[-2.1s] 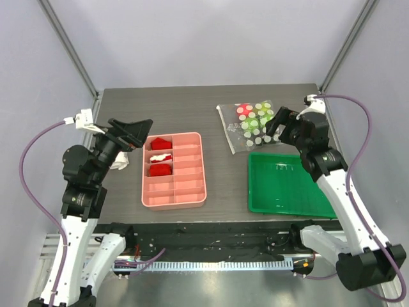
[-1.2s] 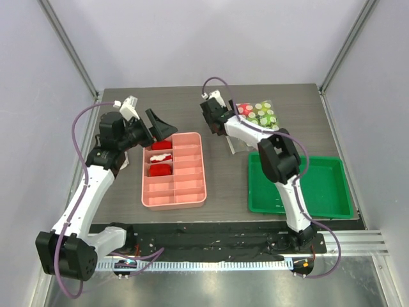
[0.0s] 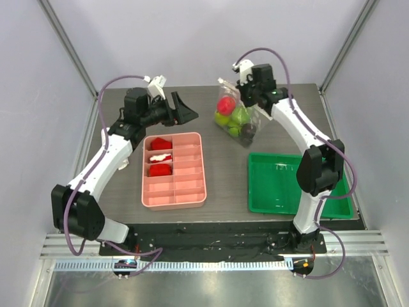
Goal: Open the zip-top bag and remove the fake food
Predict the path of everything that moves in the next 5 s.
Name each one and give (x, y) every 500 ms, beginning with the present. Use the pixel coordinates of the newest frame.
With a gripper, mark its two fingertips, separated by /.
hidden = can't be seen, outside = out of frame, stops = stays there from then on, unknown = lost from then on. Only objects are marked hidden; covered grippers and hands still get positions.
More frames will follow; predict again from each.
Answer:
clear polka-dot zip-top bag: (240, 114) (244, 121) (242, 125) (240, 127) (240, 123) (235, 122) (236, 123) (235, 125) (234, 128) (234, 129) (237, 127)
red fake apple: (226, 106) (230, 114) (225, 118) (225, 120) (226, 121) (220, 116) (218, 123) (217, 125) (216, 126) (217, 127) (220, 123)
bumpy green fake fruit: (240, 116) (244, 124) (239, 129) (237, 133) (243, 128) (234, 128) (237, 129) (235, 131) stops
yellow-green fake fruit: (222, 118) (227, 126) (224, 129) (224, 130) (223, 134) (217, 126) (215, 135) (215, 136) (215, 136) (215, 137) (218, 133)
small green fake lime: (234, 129) (240, 136) (237, 137) hidden (242, 137) hidden (234, 139) hidden hidden hidden hidden
dark purple fake fruit: (248, 131) (254, 138) (253, 139) (252, 141) (256, 133) (249, 133) (251, 132) (250, 134) stops
robot's left gripper: (185, 116)/(198, 114) (201, 107)/(210, 113) (215, 104)/(219, 109) (219, 108)/(219, 108) (220, 111)/(220, 111) (210, 106)/(216, 111) (205, 106)/(210, 115) (215, 107)/(216, 110) (216, 111)/(216, 111) stops
robot's right gripper: (242, 99)/(243, 98) (237, 110)/(237, 109) (234, 113)/(234, 113) (230, 123)/(240, 115) (237, 100)/(238, 99) (229, 109)/(230, 108) (232, 106)/(232, 105) (230, 111)/(230, 111) (216, 115)/(222, 105) (213, 110)/(214, 108) (218, 109)/(219, 108)

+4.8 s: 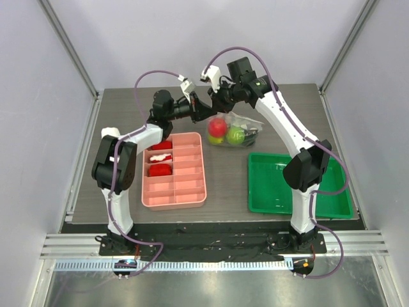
clear polka-dot zip-top bag: (234, 129) (242, 124) (245, 119) (245, 121) (243, 123) (224, 113) (224, 117) (230, 127) stops
red fake apple: (217, 127) (224, 118) (232, 106) (232, 106) (237, 105) (231, 98) (236, 107) (245, 122) stops
bumpy green fake fruit: (235, 135) (239, 130) (238, 122) (236, 124) (238, 124) (224, 115) (224, 121) (229, 130) stops
yellow-green fake fruit: (215, 137) (221, 128) (227, 120) (229, 124) (233, 126) (217, 115) (230, 119) (252, 127) (253, 129) stops
dark purple fake fruit: (251, 136) (253, 135) (250, 134) (246, 134) (243, 137) (218, 130) (213, 134) (217, 141) stops
robot's left gripper: (217, 112)/(217, 112) (213, 112)/(214, 113) (227, 111)/(242, 123) (224, 103)/(244, 108) (232, 100)/(241, 102) (226, 94)/(227, 94) (235, 114)/(235, 114) (236, 115)/(236, 115) (233, 105)/(235, 109) (236, 97)/(238, 101) (240, 94)/(241, 98)
robot's right gripper: (214, 109)/(215, 108) (222, 108)/(222, 107) (225, 87)/(226, 87) (225, 92)/(227, 93) (233, 90)/(235, 91) (246, 82)/(264, 82) (243, 114)/(253, 100) (239, 106)/(241, 101) (237, 105)/(237, 105) stops

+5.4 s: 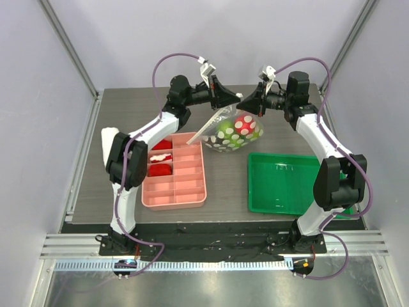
clear polka-dot zip-top bag: (229, 128) (231, 127) (235, 126) (248, 116) (240, 114) (242, 113) (235, 119) (231, 122) (233, 121) (234, 123) (234, 127)
red fake apple: (245, 125) (245, 123) (248, 119) (260, 108) (254, 116) (256, 115) (250, 119) (245, 117) (246, 114) (246, 115) (246, 118)
bumpy green fake fruit: (227, 130) (229, 131) (234, 130) (245, 119) (236, 116) (238, 118) (232, 125) (230, 128) (233, 128) (233, 130) (235, 133)
yellow-green fake fruit: (254, 132) (253, 128) (254, 123) (269, 116) (262, 127) (265, 128) (261, 132) (256, 126) (256, 120) (256, 122) (255, 124)
small green fake lime: (238, 141) (238, 139) (241, 136) (255, 128) (243, 130) (245, 131) (241, 139) (239, 137) (241, 134) (242, 136) (243, 138)
dark purple fake fruit: (214, 141) (218, 142) (222, 141) (235, 132) (222, 120) (225, 124) (220, 133) (218, 138) (221, 138) (221, 142) (222, 146)
robot's left gripper: (240, 98)/(241, 99) (237, 102)/(237, 102) (232, 110)/(232, 110) (221, 149)/(222, 149) (214, 131)/(224, 139) (209, 98)/(219, 105) (202, 87)/(211, 95) (219, 109)/(221, 112) (229, 113)/(233, 118) (228, 117)/(228, 118) (234, 122)/(234, 122)
robot's right gripper: (237, 106)/(237, 106) (238, 105)/(238, 104) (243, 100)/(243, 100) (251, 90)/(251, 90) (247, 93)/(247, 93) (247, 90)/(247, 90) (245, 96)/(246, 96) (236, 97)/(236, 97) (236, 99)/(236, 99) (231, 95)/(232, 93) (231, 93)/(249, 97)

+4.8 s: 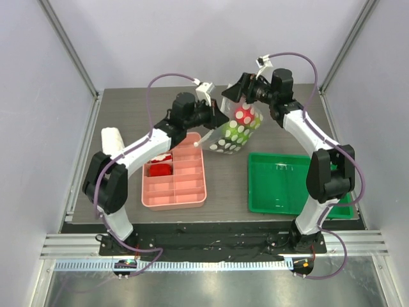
clear polka-dot zip-top bag: (233, 124) (236, 131) (235, 136) (230, 136) (224, 137) (225, 138) (223, 136) (221, 133) (218, 129) (219, 129) (220, 125)
red fake apple: (245, 114) (249, 123) (247, 128) (237, 125) (228, 119) hidden (226, 118) (225, 116) (223, 118) (221, 120) (219, 116)
bumpy green fake fruit: (233, 130) (237, 137) (236, 141) (230, 138) (224, 138) (222, 139) (221, 137) (218, 136) (217, 135) (216, 136) (216, 131)
yellow-green fake fruit: (254, 120) (257, 129) (255, 133) (240, 134) hidden hidden hidden hidden (224, 133) (223, 132) (215, 126)
small green fake lime: (242, 135) (243, 142) (242, 144) hidden hidden hidden hidden hidden (223, 142) (223, 143) (217, 138)
dark purple fake fruit: (222, 145) (222, 148) (221, 150) (220, 152) (218, 154) (218, 154) (214, 152) (214, 152) (212, 151) (211, 153) (211, 148)
robot's left gripper: (229, 119)/(229, 119) (233, 124)/(233, 124) (232, 127)/(232, 127) (225, 126)/(235, 130) (226, 128)/(231, 129) (227, 128)/(234, 129) (225, 126)/(226, 126) (226, 124)/(226, 124) (214, 117)/(220, 118) (213, 118)/(213, 118) (218, 109)/(219, 109)
robot's right gripper: (224, 93)/(236, 92) (239, 93)/(261, 97) (235, 112)/(252, 119) (237, 115)/(237, 115) (230, 113)/(230, 113) (229, 114)/(229, 114) (227, 117)/(240, 118) (230, 128)/(232, 128) (220, 124)/(221, 124) (223, 122)/(223, 122) (241, 120)/(251, 120)

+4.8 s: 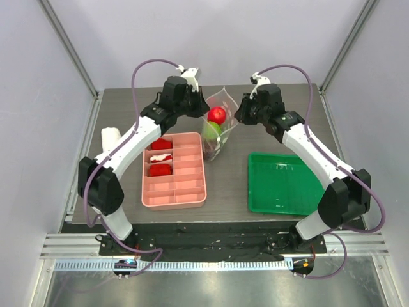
clear polka-dot zip-top bag: (219, 125) (223, 126) (224, 128) (223, 131) (223, 134) (226, 137) (235, 136) stops
red fake apple: (217, 116) (222, 117) (222, 118) (223, 120) (226, 121) (233, 121) (246, 122) (243, 125) (239, 127) stops
bumpy green fake fruit: (212, 131) (222, 132) (226, 133) (227, 135) (228, 136) (233, 136) (245, 136) (243, 139) (243, 137) (256, 139) (265, 158)
yellow-green fake fruit: (215, 126) (214, 126) (213, 126) (213, 127) (213, 129) (215, 133) (230, 133) (227, 136) (222, 138) stops
small green fake lime: (220, 139) (211, 136) (209, 135) (209, 135) (209, 136) (215, 139) (226, 139) (222, 142) (220, 143) stops
dark purple fake fruit: (210, 149) (213, 148) (213, 147) (213, 147) (214, 149) (217, 150) (222, 151) (219, 155) stops
robot's left gripper: (210, 108)/(210, 108) (225, 114)/(225, 114) (228, 114)/(228, 114) (227, 112)/(227, 112) (224, 117)/(225, 117) (234, 123)/(234, 123) (249, 121)/(249, 121) (243, 123)/(243, 123) (231, 126)/(231, 126) (230, 121)/(230, 121) (229, 123)/(229, 123)
robot's right gripper: (235, 116)/(239, 116) (245, 121)/(252, 121) (226, 123)/(229, 123) (219, 130)/(235, 132) (221, 139)/(239, 141) (229, 141)/(243, 142) (241, 139)/(257, 142) (238, 142)/(253, 144) (237, 139)/(251, 142) (236, 117)/(249, 123) (259, 167)/(274, 173)

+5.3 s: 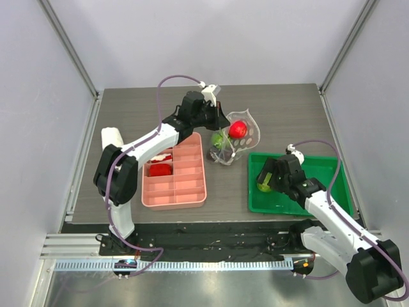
red fake apple: (238, 129) (238, 130) (238, 130) (238, 130) (236, 127) (241, 129) (262, 143) (273, 173) (270, 177) stops
bumpy green fake fruit: (266, 183) (267, 187) (268, 186) (268, 186) (268, 186) (268, 186) (268, 186) (268, 192) (269, 200) (271, 200) (272, 201)
robot's left gripper: (229, 123)/(229, 123) (231, 124)/(231, 124) (232, 125)/(233, 125) (232, 126)/(232, 126) (228, 127)/(228, 127) (227, 127)/(227, 127) (225, 125)/(225, 125) (226, 127)/(226, 127) (230, 125)/(230, 125) (233, 126)/(233, 126) (237, 118)/(237, 118)
robot's right gripper: (258, 178)/(278, 186) (257, 140)/(267, 144) (235, 131)/(240, 133) (231, 126)/(245, 131) (226, 127)/(242, 133) (234, 125)/(249, 130) (256, 137)/(274, 143) (271, 168)/(287, 177) (262, 156)/(283, 162) (243, 126)/(246, 126) (226, 140)/(236, 143)

